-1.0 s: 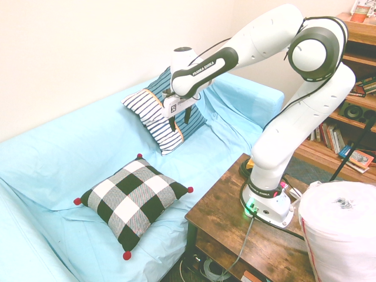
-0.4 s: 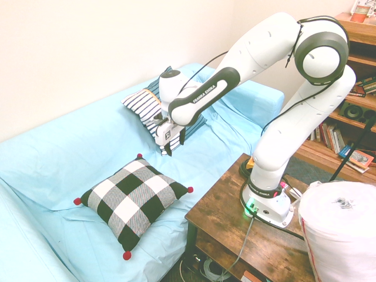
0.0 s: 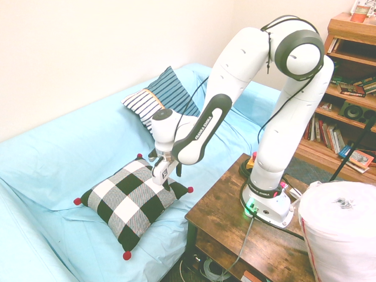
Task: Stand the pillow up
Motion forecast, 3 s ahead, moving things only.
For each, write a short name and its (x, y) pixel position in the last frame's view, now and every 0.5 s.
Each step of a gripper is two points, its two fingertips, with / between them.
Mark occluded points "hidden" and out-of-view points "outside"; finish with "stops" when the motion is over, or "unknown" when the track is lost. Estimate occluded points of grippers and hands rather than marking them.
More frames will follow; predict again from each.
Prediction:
black and white checkered pillow: (133, 201) (133, 201) (133, 201) (125, 193) (116, 184) (106, 169) (92, 163)
robot gripper: (169, 191)/(179, 176) (164, 223)/(175, 207) (161, 239)/(173, 223) (144, 219)/(158, 204) (128, 199)/(143, 186) (106, 163)/(122, 152) (94, 150)/(110, 141)

